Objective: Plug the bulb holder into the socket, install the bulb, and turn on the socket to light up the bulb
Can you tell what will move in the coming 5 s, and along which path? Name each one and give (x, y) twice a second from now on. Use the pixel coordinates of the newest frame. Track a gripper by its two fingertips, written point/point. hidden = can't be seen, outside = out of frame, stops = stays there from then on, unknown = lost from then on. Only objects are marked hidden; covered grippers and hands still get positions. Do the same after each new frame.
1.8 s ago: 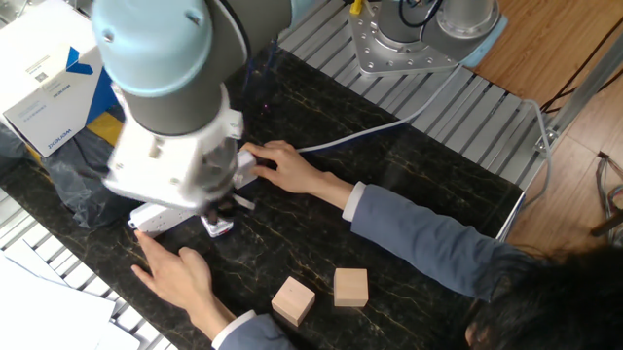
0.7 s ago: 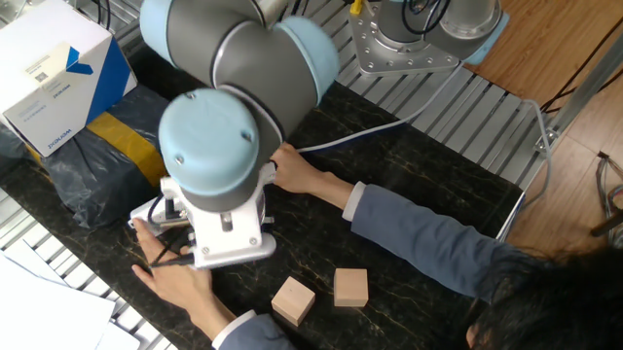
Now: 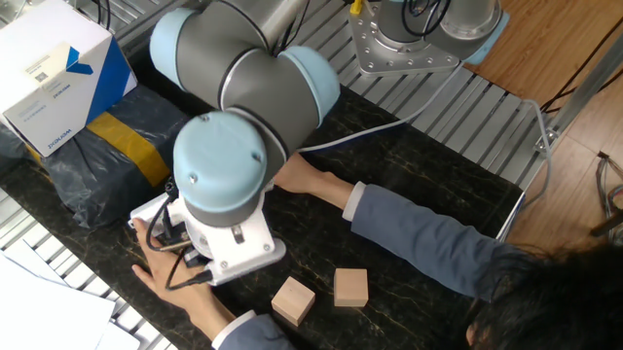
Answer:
gripper: (229, 254)/(228, 254) (230, 242)/(229, 242) (220, 230)/(220, 230) (216, 225)/(216, 226) (215, 215)/(215, 216) (218, 210)/(218, 210) (219, 210)/(219, 210) (233, 221)/(232, 221) (241, 224)/(238, 225) (238, 215)/(209, 231) (234, 189)/(183, 222)

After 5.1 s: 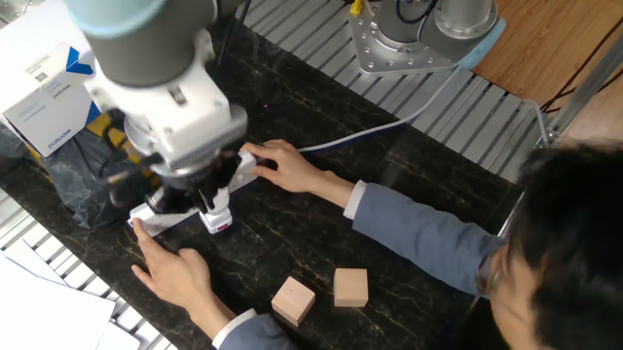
gripper: (230, 188)/(184, 218) (227, 172)/(183, 199) (224, 172)/(184, 198) (228, 179)/(192, 202) (235, 175)/(200, 198) (231, 178)/(194, 200) (233, 176)/(196, 196) (226, 185)/(189, 205) (231, 182)/(195, 202) (234, 182)/(200, 202) (230, 186)/(199, 203)

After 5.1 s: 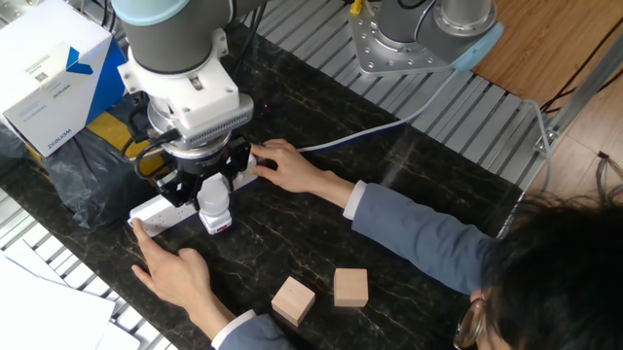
gripper: (230, 186)/(199, 204) (229, 188)/(202, 203) (225, 192)/(213, 198) (216, 190)/(212, 192) (212, 193)/(212, 193) (214, 189)/(214, 189) (212, 187)/(212, 187) (209, 193)/(209, 193) (220, 197)/(202, 195) (225, 196)/(190, 196) (225, 197)/(185, 198)

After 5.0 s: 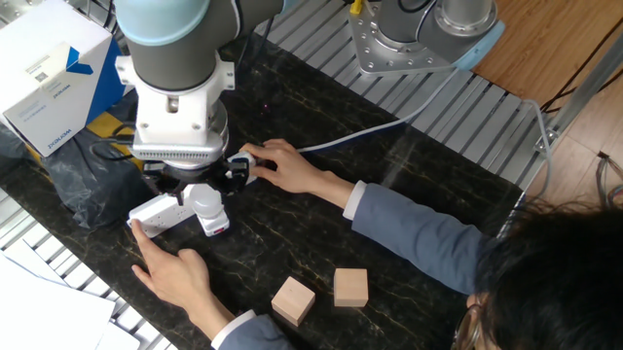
gripper: (224, 197)/(185, 198) (233, 193)/(192, 199) (227, 195)/(188, 211) (229, 186)/(195, 209) (222, 189)/(194, 214) (220, 191)/(199, 213) (218, 193)/(203, 207) (217, 188)/(202, 199) (221, 189)/(204, 199) (220, 190)/(208, 194) (217, 192)/(216, 192)

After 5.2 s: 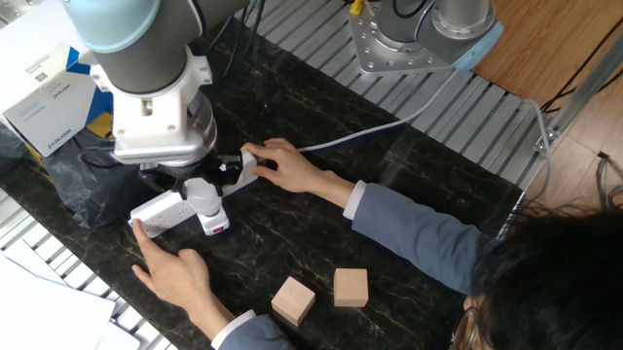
gripper: (216, 191)/(215, 191) (219, 191)/(219, 191) (220, 196)/(217, 195) (215, 197)/(212, 197) (214, 200)/(212, 199) (219, 202)/(207, 198) (227, 203)/(198, 197) (228, 202)/(190, 196) (231, 199)/(192, 198) (229, 196)/(187, 204) (227, 191)/(187, 205)

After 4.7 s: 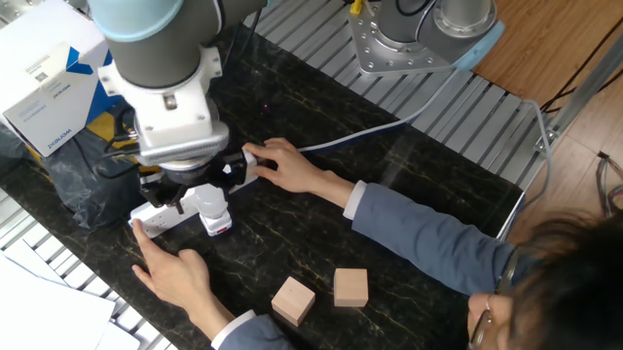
gripper: (225, 195)/(184, 206) (228, 190)/(189, 205) (231, 187)/(193, 206) (228, 189)/(198, 205) (222, 195)/(204, 204) (225, 192)/(209, 198) (228, 193)/(214, 197) (229, 194)/(215, 196) (228, 196)/(214, 197) (225, 199)/(211, 198) (223, 200)/(209, 198)

